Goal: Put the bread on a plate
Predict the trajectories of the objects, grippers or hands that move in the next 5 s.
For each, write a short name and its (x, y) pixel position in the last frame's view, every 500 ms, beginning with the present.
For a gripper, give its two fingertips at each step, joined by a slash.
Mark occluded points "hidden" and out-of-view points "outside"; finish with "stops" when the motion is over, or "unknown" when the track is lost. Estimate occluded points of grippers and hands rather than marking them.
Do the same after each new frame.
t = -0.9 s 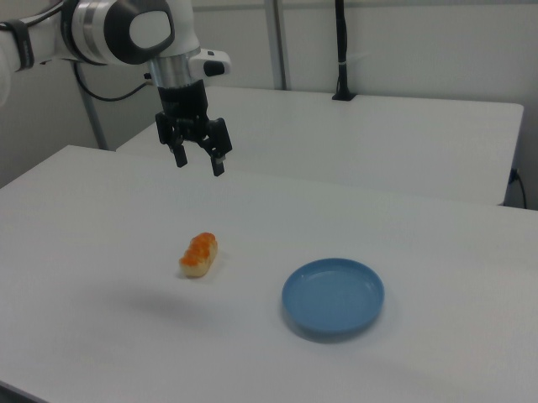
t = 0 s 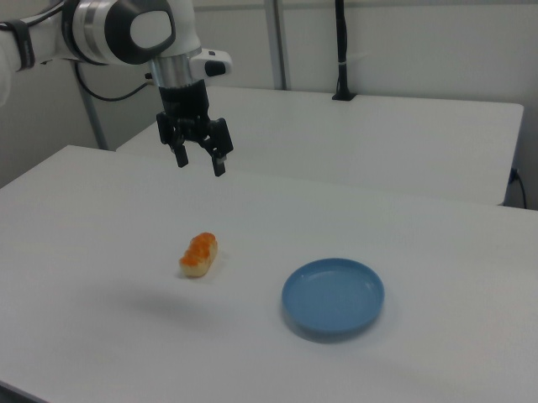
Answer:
orange-topped bread roll: (198, 254) (198, 254) (198, 254) (198, 254) (198, 254) (198, 254) (196, 243) (194, 230) (191, 217) (228, 213) (269, 209)
gripper: (219, 174)/(185, 167) (219, 174)/(185, 167) (218, 176)/(184, 168) (207, 183)/(173, 178) (204, 208)/(173, 205) (206, 243)/(174, 244) (208, 259)/(178, 260) (201, 262)/(190, 262) (195, 229)/(185, 229) (205, 192)/(195, 192) (252, 200)/(241, 199)

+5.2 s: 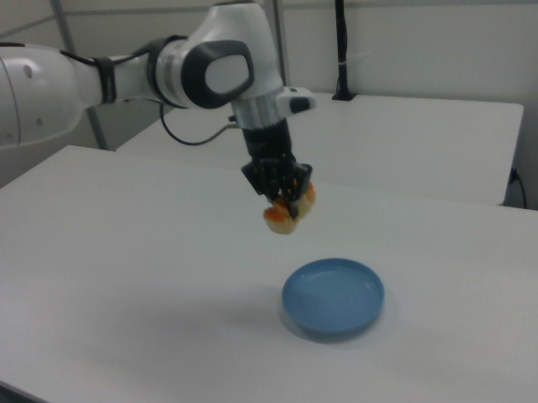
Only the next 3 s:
orange-topped bread roll: (289, 207) (315, 244) (326, 263) (327, 273) (328, 281) stops
gripper: (294, 217)/(282, 216) (324, 258)/(310, 256) (337, 279)/(313, 274) (344, 275)/(309, 267) (302, 207)/(269, 197) (226, 175)/(195, 165) (198, 163)/(165, 155)

